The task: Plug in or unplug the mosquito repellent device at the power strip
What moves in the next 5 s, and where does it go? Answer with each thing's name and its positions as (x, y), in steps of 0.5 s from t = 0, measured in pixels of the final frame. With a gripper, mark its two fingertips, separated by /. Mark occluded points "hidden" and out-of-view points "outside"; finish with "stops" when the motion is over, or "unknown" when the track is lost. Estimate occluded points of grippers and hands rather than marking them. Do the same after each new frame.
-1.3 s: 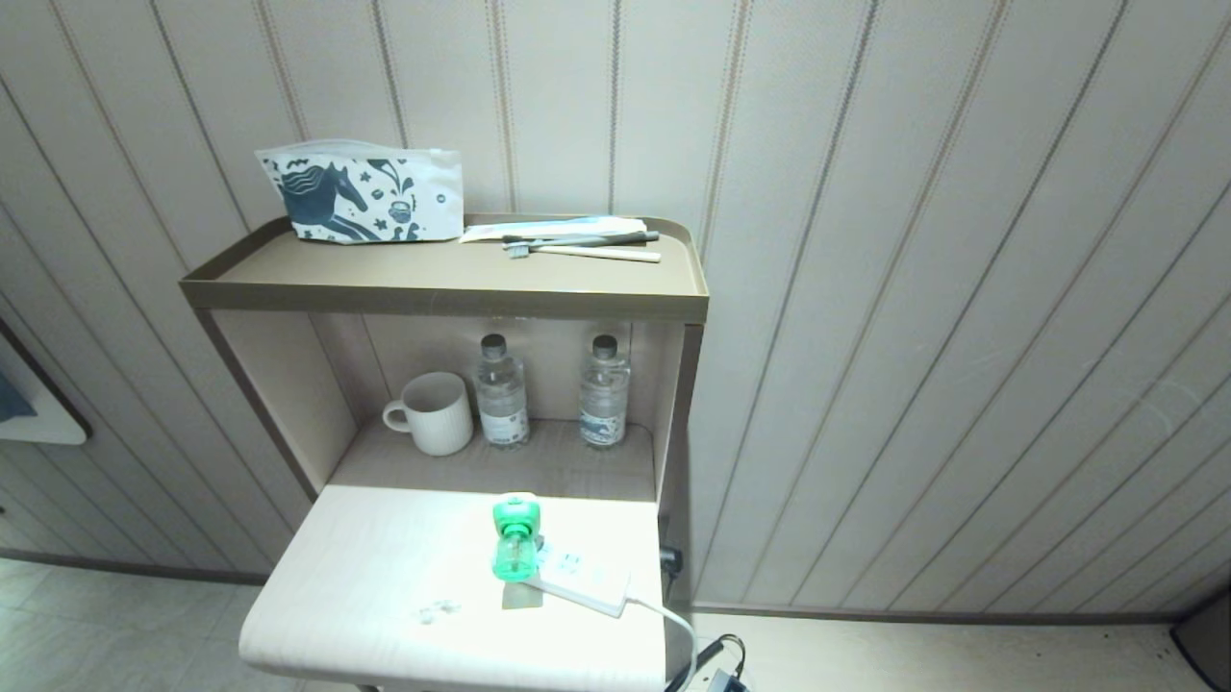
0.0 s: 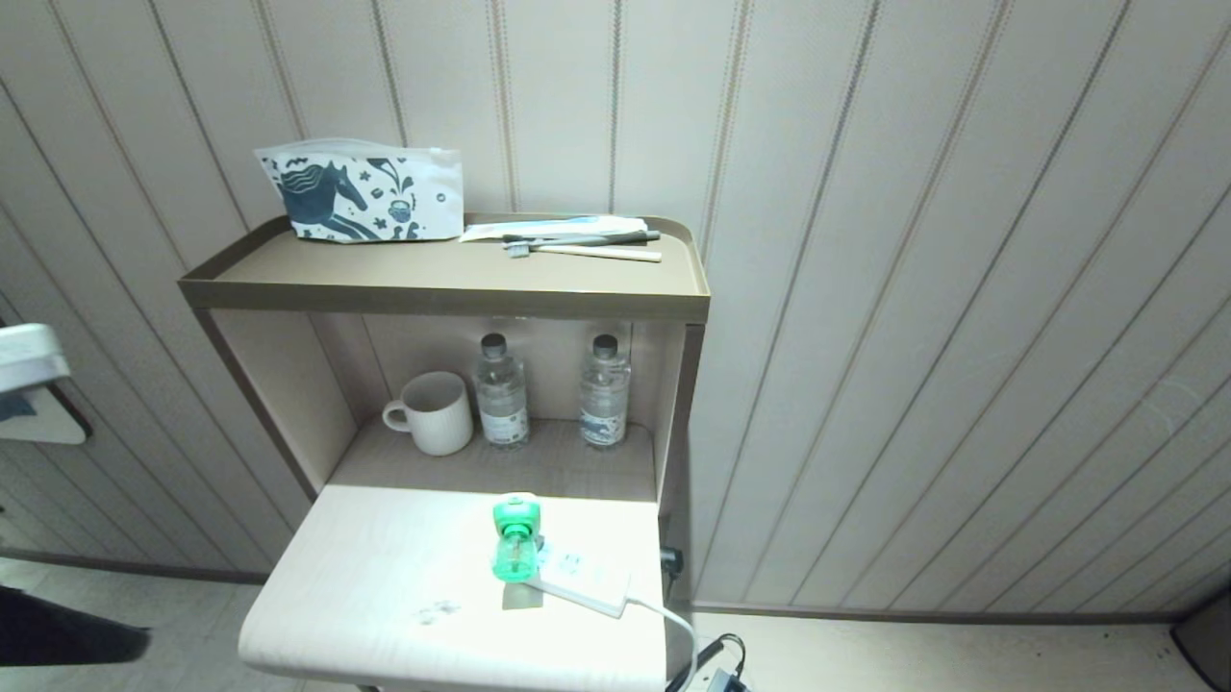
green and white mosquito repellent device: (516, 536) (516, 536) (516, 536) (516, 536) (516, 536) (516, 535) (519, 534) (511, 541) (501, 550) (496, 558) (496, 562)
robot's left gripper: (129, 640)/(131, 640) (390, 585)/(437, 585) (443, 533)/(523, 528) (464, 524)/(546, 514) (474, 536)/(559, 526) (489, 540)/(555, 532) (504, 536)/(549, 530) (496, 539)/(542, 533) (481, 549)/(529, 543) (475, 553)/(525, 547) (475, 558)/(525, 553)
robot's right gripper: outside outside outside outside outside outside outside outside (1008, 459)/(1011, 459) (719, 549)/(722, 548) (652, 594)/(655, 592)

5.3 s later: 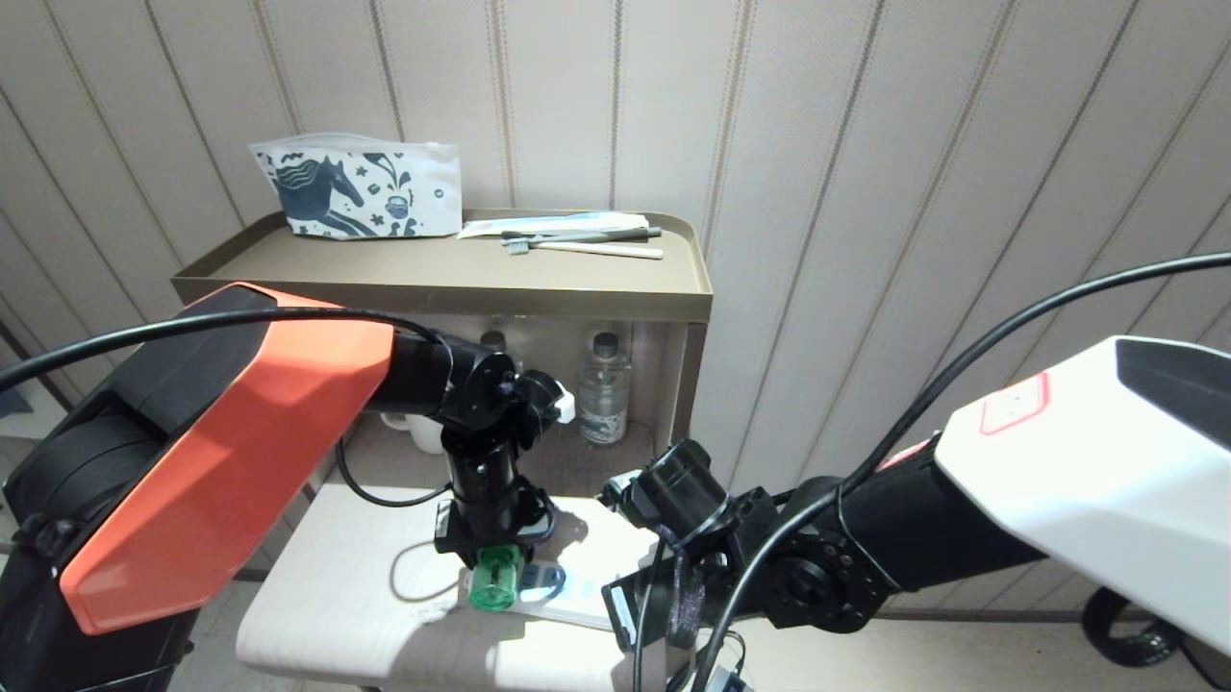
green and white mosquito repellent device: (496, 565) (496, 566) (496, 567) (497, 566) (498, 565) (499, 564) (497, 555) (492, 543) (487, 530) (446, 512) (401, 558)
robot's left gripper: (477, 562)/(526, 557) (478, 564)/(526, 559) (477, 565)/(526, 559) (479, 563)/(527, 558) (479, 562)/(528, 557) (483, 561)/(530, 555) (482, 563)/(530, 557) (486, 542)/(533, 536) (473, 531)/(521, 524) (434, 506)/(485, 495) (380, 548)/(440, 536)
robot's right gripper: (617, 617)/(620, 615) (601, 626)/(604, 624) (598, 622)/(601, 621) (592, 609)/(595, 608) (587, 587)/(589, 586) (577, 593)/(580, 592) (581, 601)/(583, 599) (585, 610)/(588, 609) (587, 611)/(590, 610) (587, 604)/(590, 602) (589, 594)/(591, 592)

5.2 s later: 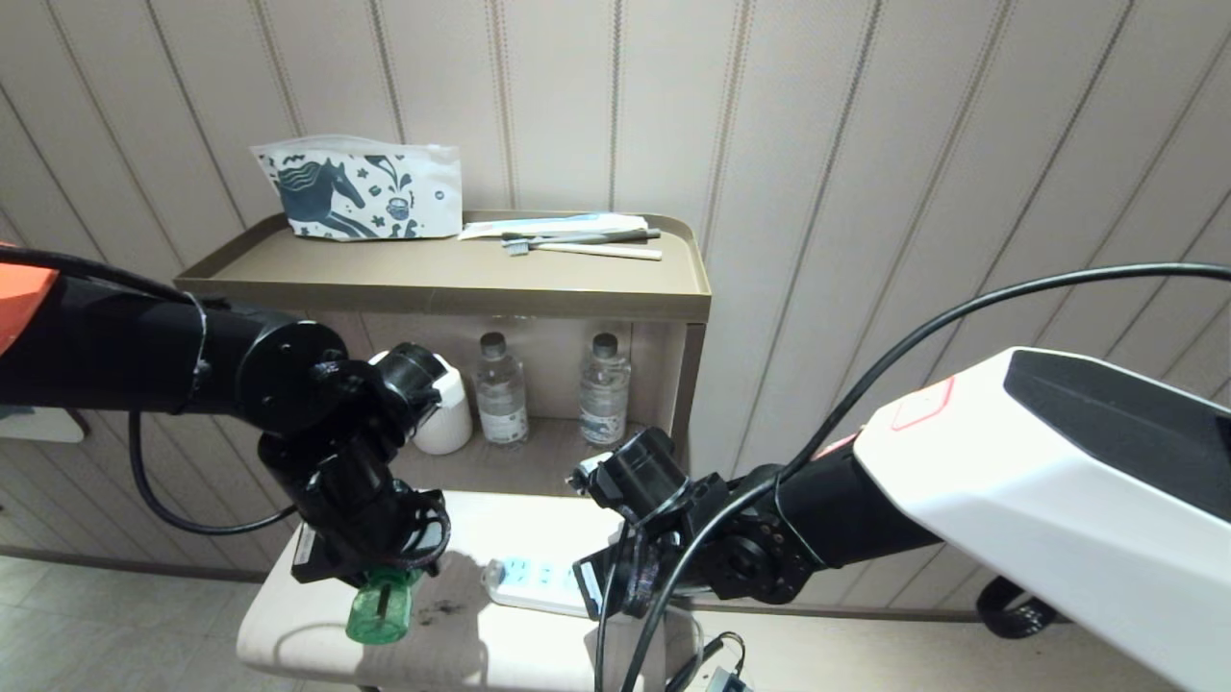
green and white mosquito repellent device: (385, 588) (311, 574) (238, 559) (178, 546) (175, 534) (171, 522) (161, 500) (160, 504) (160, 503) (164, 500) (167, 496)
white power strip: (560, 586) (560, 586) (560, 586) (560, 583) (559, 568) (558, 553) (556, 527) (554, 504) stops
robot's left gripper: (370, 579)/(431, 566) (307, 607)/(374, 592) (205, 511)/(271, 495) (172, 522)/(241, 504) (168, 519)/(237, 501) (169, 512)/(238, 495) (148, 465)/(220, 449) (150, 470)/(221, 455) (150, 469)/(221, 453) (149, 465)/(220, 450) (160, 465)/(230, 450)
robot's right gripper: (592, 588)/(594, 587) (607, 533)/(610, 532) (817, 376)/(820, 375) outside outside outside outside outside outside outside outside

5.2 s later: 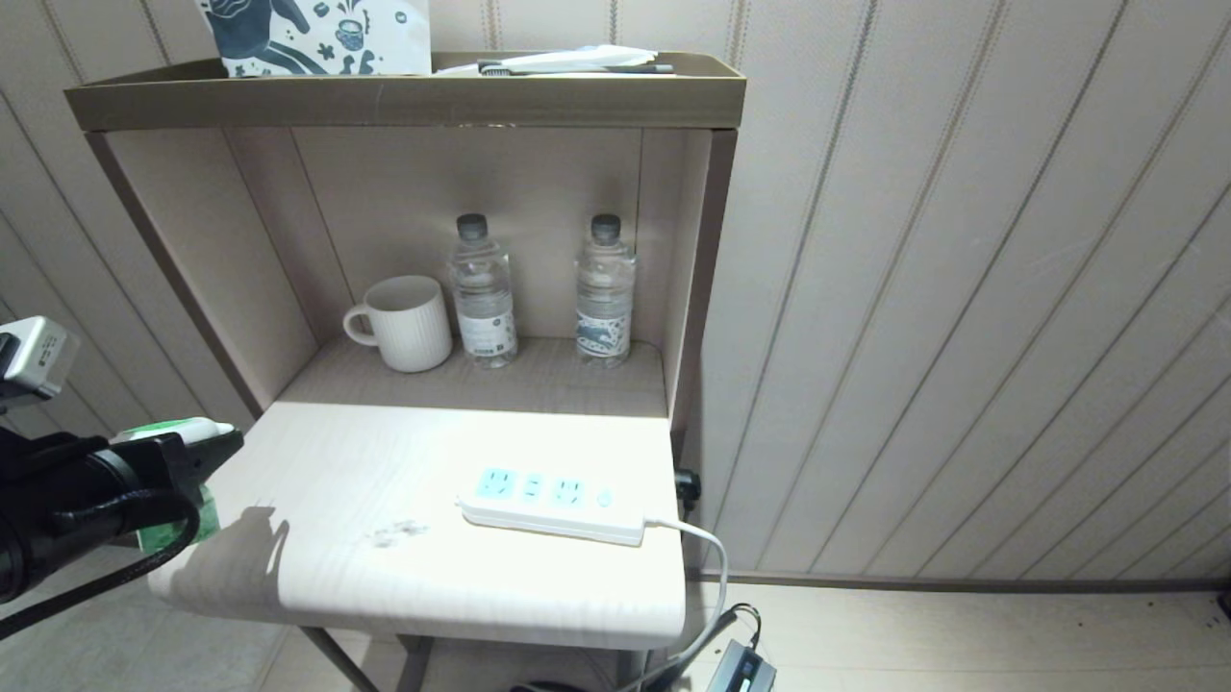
green and white mosquito repellent device: (175, 484) (173, 442) (231, 434) (279, 440) (298, 444) (298, 444) stops
robot's left gripper: (168, 453)/(236, 439) (163, 416)/(231, 407) (217, 408)/(281, 400) (276, 425)/(334, 417) (284, 424)/(341, 414) (273, 428)/(345, 415) (253, 424)/(349, 406) (222, 431)/(335, 410) (175, 365)/(305, 346) (80, 274)/(134, 268) outside

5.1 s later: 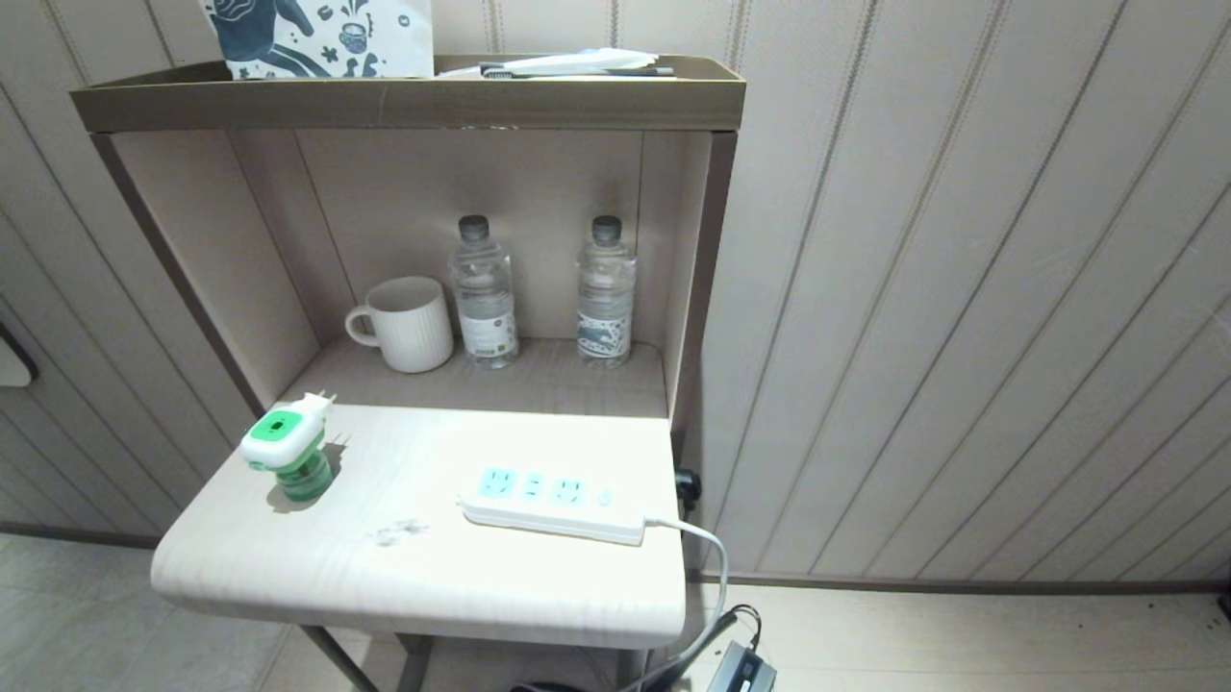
robot's left gripper: outside outside outside outside outside outside outside outside (111, 629)/(114, 630) (138, 599)/(145, 600) (124, 579)/(199, 590)

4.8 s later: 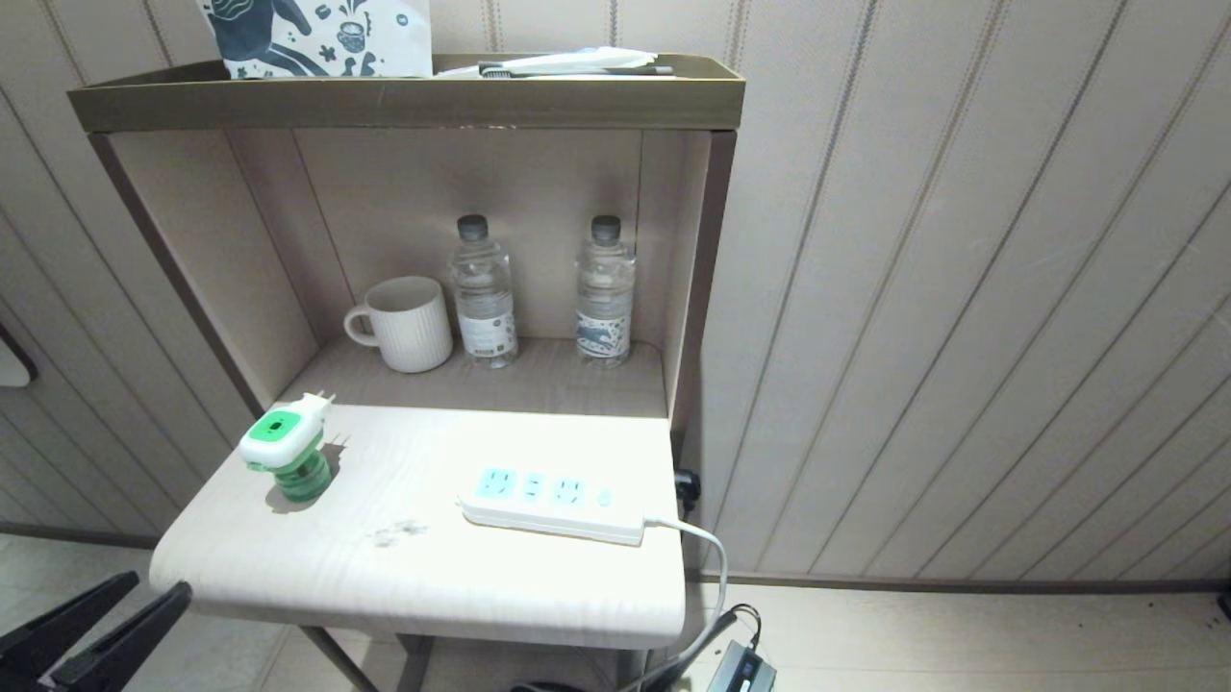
robot's left gripper: (129, 580)/(184, 587) (114, 558)/(211, 577) (138, 536)/(242, 557) (182, 495)/(281, 500) (214, 462)/(308, 463) (252, 436)/(342, 447) (236, 429)/(328, 436) (230, 412)/(323, 421) (228, 417)/(323, 432) (228, 430)/(323, 446) (229, 431)/(323, 447)

